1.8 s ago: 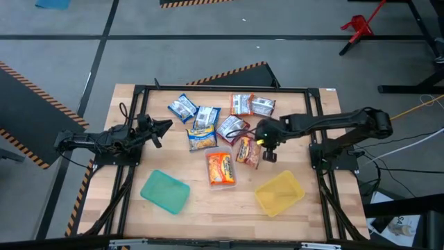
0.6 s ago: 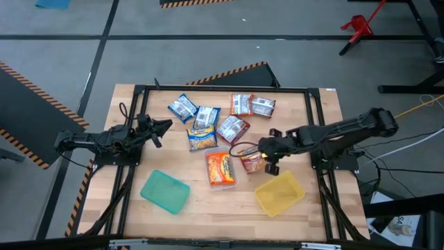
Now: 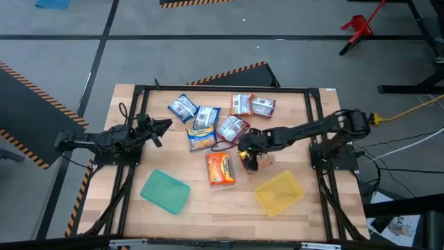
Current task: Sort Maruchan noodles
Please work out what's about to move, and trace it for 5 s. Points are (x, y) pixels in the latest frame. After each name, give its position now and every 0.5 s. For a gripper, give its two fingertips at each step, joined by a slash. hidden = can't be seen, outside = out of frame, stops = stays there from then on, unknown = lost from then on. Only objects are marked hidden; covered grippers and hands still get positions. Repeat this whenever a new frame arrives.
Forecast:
dark red noodle packet: (257, 158) (257, 158) (258, 157) (258, 157) (266, 165) (277, 180) (280, 193) stops
robot's right gripper: (242, 160)/(245, 144) (243, 163)/(245, 147) (245, 157)/(246, 152) (245, 153)/(245, 153) (252, 154)/(252, 154) (268, 178)/(268, 178) (271, 187)/(271, 187) (274, 190)/(274, 190) (271, 190)/(271, 182) (251, 153)/(251, 139) (246, 138)/(246, 123)

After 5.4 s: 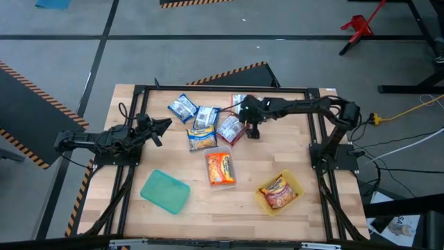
dark red noodle packet: (232, 129) (232, 129) (231, 129) (234, 128) (246, 135) (266, 163) (270, 178) (273, 188) (277, 191) (280, 194) (280, 194)
robot's right gripper: (245, 131)/(245, 117) (241, 135)/(240, 122) (241, 129)/(241, 127) (243, 125)/(243, 125) (260, 133)/(260, 133) (285, 168)/(285, 168) (290, 184)/(290, 184) (286, 191)/(287, 191) (287, 198)/(288, 198) (291, 201)/(294, 193) (280, 152)/(287, 142)

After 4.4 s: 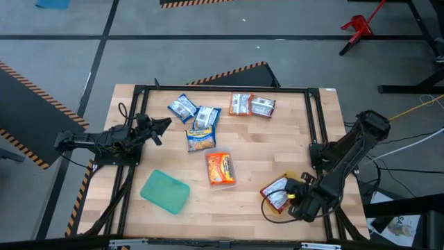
dark red noodle packet: (262, 106) (262, 106) (262, 106) (262, 106) (261, 105) (259, 103) (260, 114) (265, 133) (267, 148) (268, 151) (271, 152)
robot's right gripper: (290, 200)/(293, 194) (282, 163)/(288, 154) (273, 127)/(282, 115) (267, 119)/(274, 108) (263, 117)/(270, 107) (267, 111)/(267, 110) (268, 120)/(268, 120) (272, 132)/(272, 132) (264, 127)/(264, 127) (254, 143)/(255, 132) (256, 156)/(257, 142)

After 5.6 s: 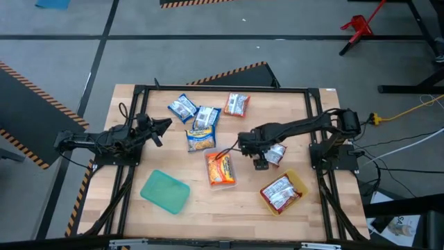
dark red noodle packet: (271, 152) (273, 151) (273, 152) (261, 153) (256, 157) (263, 170) (273, 183) (276, 185) stops
robot's right gripper: (256, 161)/(254, 147) (261, 159)/(260, 147) (260, 153)/(260, 152) (250, 145)/(250, 145) (258, 151)/(258, 151) (267, 167)/(267, 167) (276, 185)/(276, 185) (287, 194)/(287, 194) (294, 200)/(297, 192) (278, 179)/(284, 169) (276, 186)/(281, 178)

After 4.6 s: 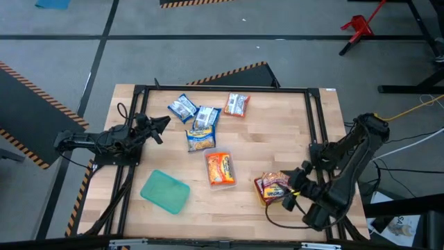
orange noodle packet: (237, 105) (237, 105) (237, 105) (237, 105) (237, 105) (237, 105) (237, 103) (235, 108) (232, 118) stops
robot's right gripper: (275, 182)/(280, 172) (277, 187)/(282, 179) (272, 167)/(277, 157) (248, 126)/(253, 116) (239, 118)/(245, 107) (239, 116)/(245, 105) (242, 112)/(245, 108) (239, 117)/(239, 117) (228, 118)/(228, 118) (229, 130)/(231, 126) (234, 131)/(242, 120)

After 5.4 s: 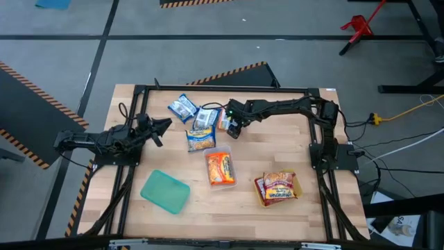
orange noodle packet: (230, 120) (232, 118) (232, 117) (230, 126) (228, 135) (226, 144) (225, 142) (225, 140) (225, 144) (224, 149) (224, 154)
robot's right gripper: (233, 129)/(239, 120) (236, 127)/(241, 121) (239, 124)/(239, 124) (232, 129)/(232, 129) (222, 146)/(222, 146) (234, 155)/(233, 145) (233, 150)/(233, 133) (232, 142)/(232, 134) (232, 135)/(232, 134) (235, 143)/(234, 143) (233, 152)/(233, 152)

